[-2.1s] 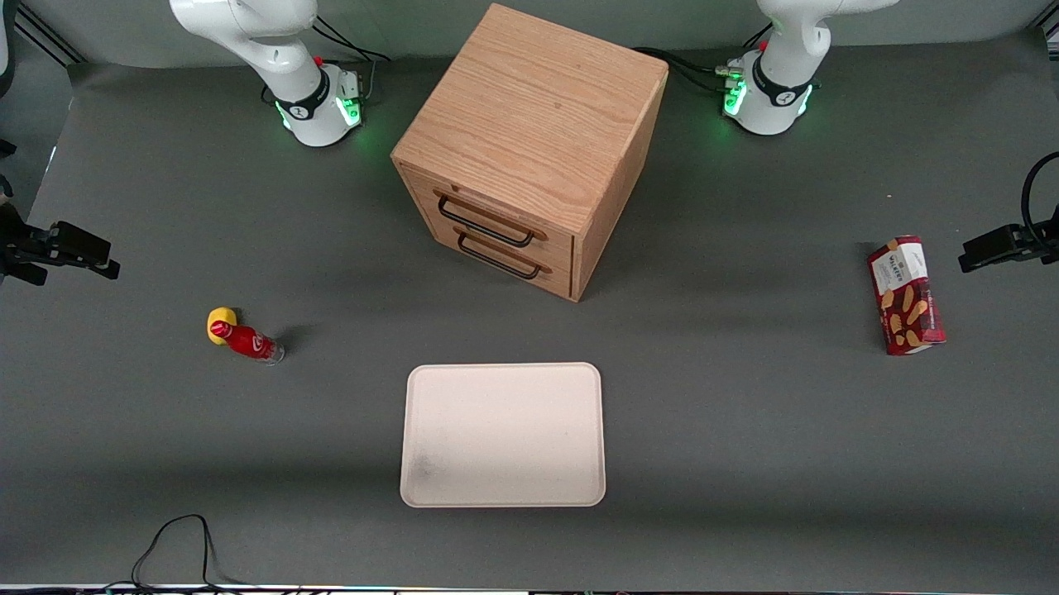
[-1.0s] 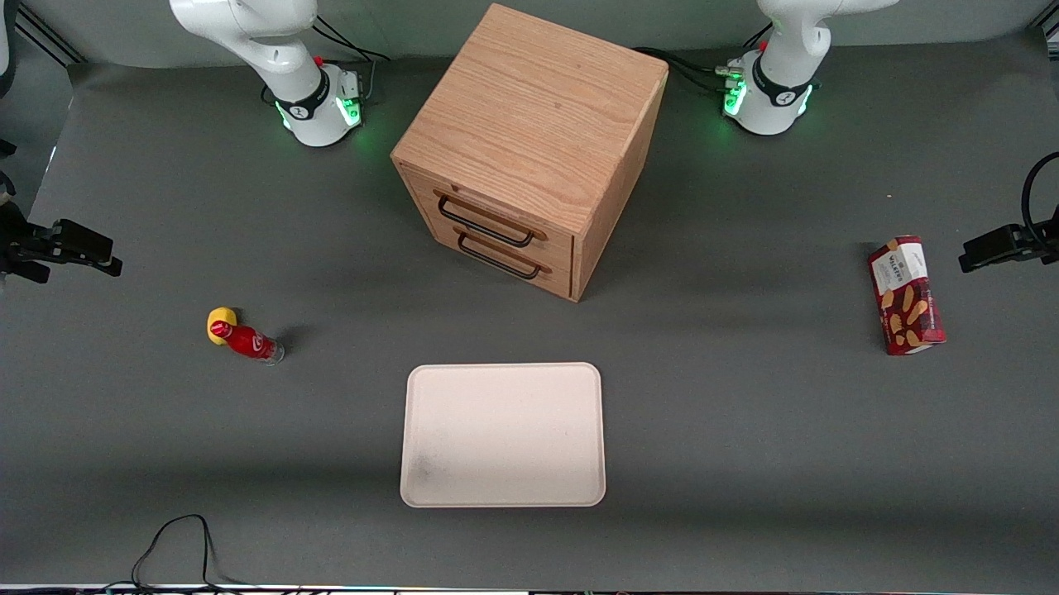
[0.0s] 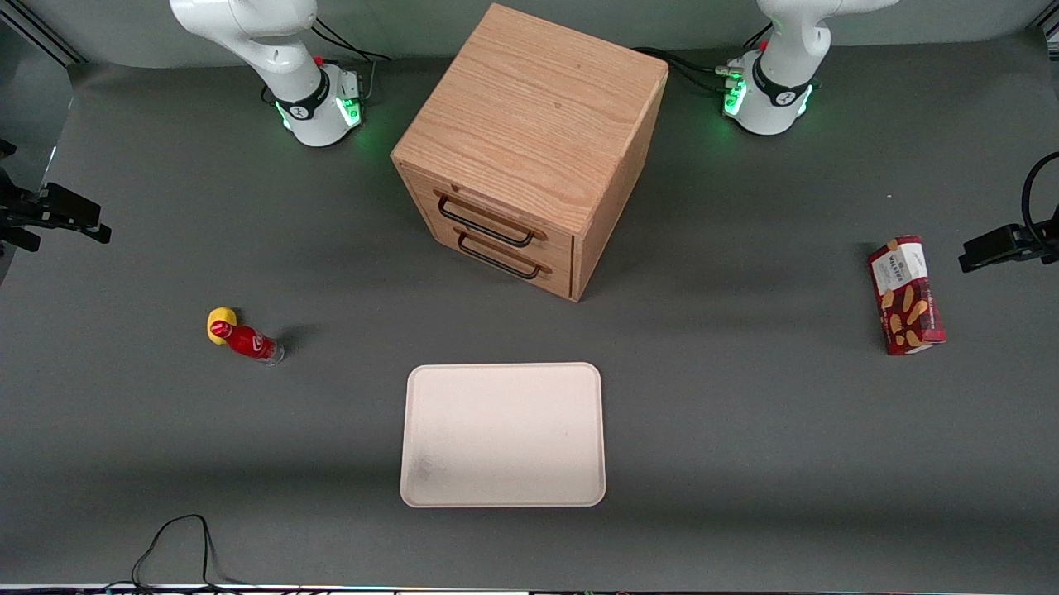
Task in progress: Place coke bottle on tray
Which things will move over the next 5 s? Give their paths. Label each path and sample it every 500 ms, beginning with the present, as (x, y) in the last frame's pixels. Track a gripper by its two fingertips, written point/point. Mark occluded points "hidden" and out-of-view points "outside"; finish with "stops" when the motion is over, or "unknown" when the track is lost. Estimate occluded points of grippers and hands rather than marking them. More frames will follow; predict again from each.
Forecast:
red coke bottle: (250, 342) (250, 342) (250, 342) (250, 342) (250, 342) (250, 342) (242, 342) (206, 332) (193, 327) (260, 352) (326, 377)
gripper: (42, 246)/(107, 238) (77, 271)/(137, 264) (131, 303)/(185, 297) (172, 319)/(221, 314) (197, 336)/(243, 330) (206, 337)/(248, 332) (224, 335)/(240, 333) (174, 333)/(192, 330) (87, 282)/(109, 277) (138, 321)/(161, 314) (274, 377)/(296, 371)

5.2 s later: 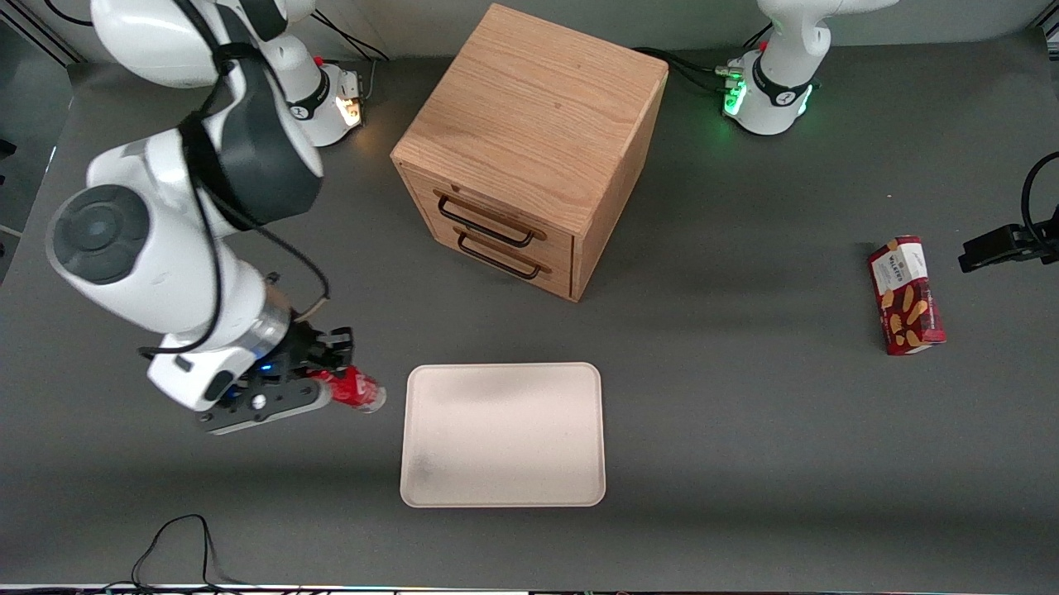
red coke bottle: (351, 387) (383, 385) (403, 425) (410, 448) (414, 455) stops
gripper: (319, 378)/(342, 372) (349, 370)/(371, 365) (377, 417)/(397, 412) (386, 441)/(404, 438) (394, 450)/(412, 446) (382, 452)/(422, 445) (334, 408)/(392, 399) (184, 314)/(248, 312) (76, 257)/(140, 248) (79, 257)/(141, 249) (63, 261)/(129, 253)

